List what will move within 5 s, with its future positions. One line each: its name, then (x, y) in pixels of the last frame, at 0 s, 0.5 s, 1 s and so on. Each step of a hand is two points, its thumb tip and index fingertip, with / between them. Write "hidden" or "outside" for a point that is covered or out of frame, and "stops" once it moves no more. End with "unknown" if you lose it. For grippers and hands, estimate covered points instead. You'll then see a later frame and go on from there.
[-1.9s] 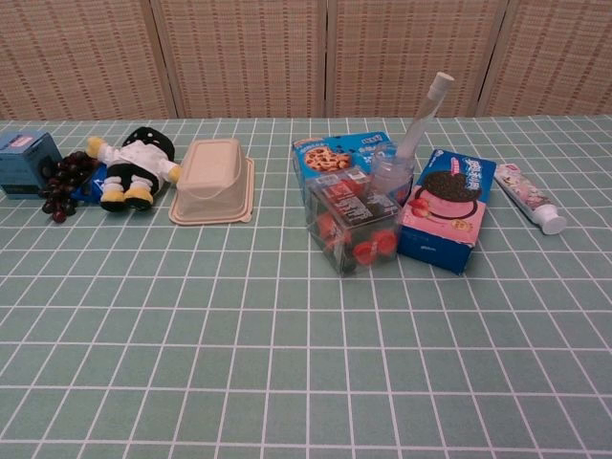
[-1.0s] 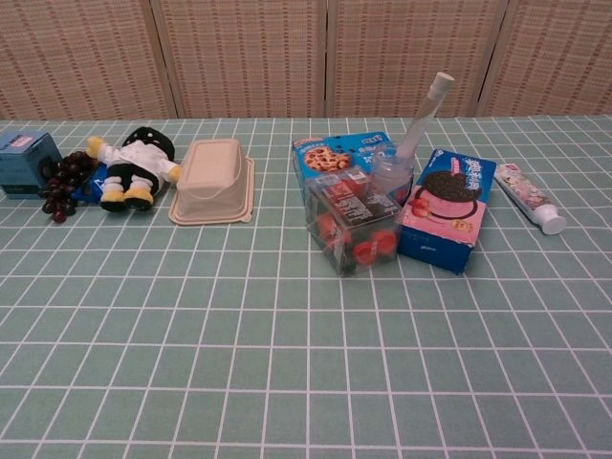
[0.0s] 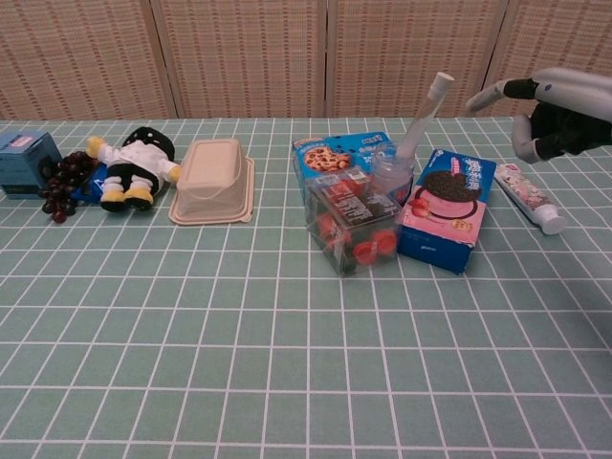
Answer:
clear test tube with white stopper: (410, 140) (410, 140) (401, 142) (395, 146) (399, 147) (399, 147) (399, 147) (399, 147) (398, 147) (401, 148) (410, 139)
right robot hand: (521, 117)/(469, 107) (481, 129)/(436, 121) (452, 128)/(408, 121) (434, 124)/(392, 110) (435, 125)/(408, 81) (419, 138)/(408, 87) (403, 146)/(401, 100) (388, 146)/(388, 118) (379, 145)/(382, 128) (379, 140)/(389, 133) (386, 125)/(401, 123)

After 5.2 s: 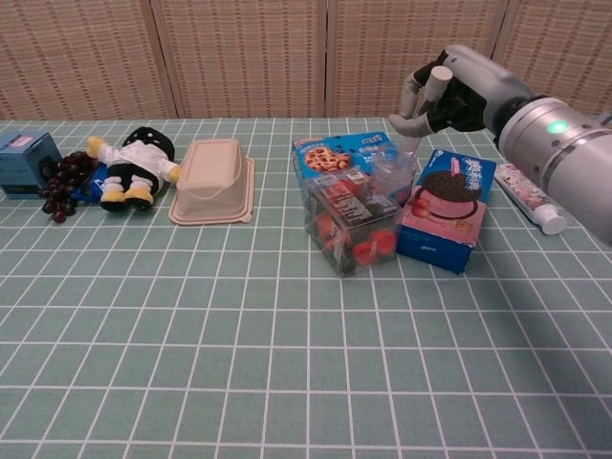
clear test tube with white stopper: (415, 133) (430, 87) (425, 53) (415, 64) (431, 90) (446, 91) (458, 86) (464, 83) (477, 75) (472, 70) (476, 79)
right robot hand: (389, 117)/(405, 116) (404, 64)/(424, 63) (396, 14)/(421, 11) (375, 37)/(406, 32) (381, 79)/(411, 74) (397, 76)/(427, 72) (413, 64)/(444, 60) (418, 62)/(451, 59) (430, 59)/(462, 57) (430, 45)/(463, 42) (431, 60)/(462, 58)

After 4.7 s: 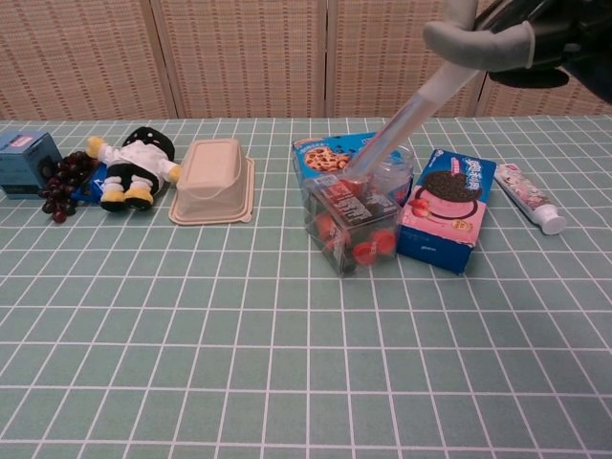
clear test tube with white stopper: (462, 67) (485, 87) (464, 70) (474, 44) (479, 33) (459, 53) (446, 76) (435, 94) (422, 116) (413, 129) (408, 133)
right robot hand: (425, 31)/(459, 26) (435, 80)/(465, 79) (427, 36)/(460, 32) (445, 14)/(475, 12) (454, 3)/(481, 0) (435, 25)/(458, 21) (426, 47)/(447, 44) (413, 73)/(433, 70) (399, 98)/(417, 95) (391, 112)/(408, 109) (386, 117)/(403, 114)

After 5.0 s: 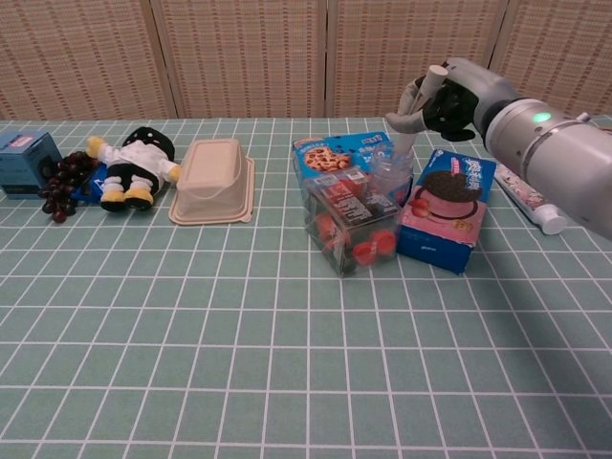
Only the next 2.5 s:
right robot hand: (386, 117)/(403, 114) (387, 130)/(405, 60) (472, 126)/(479, 15) outside outside outside

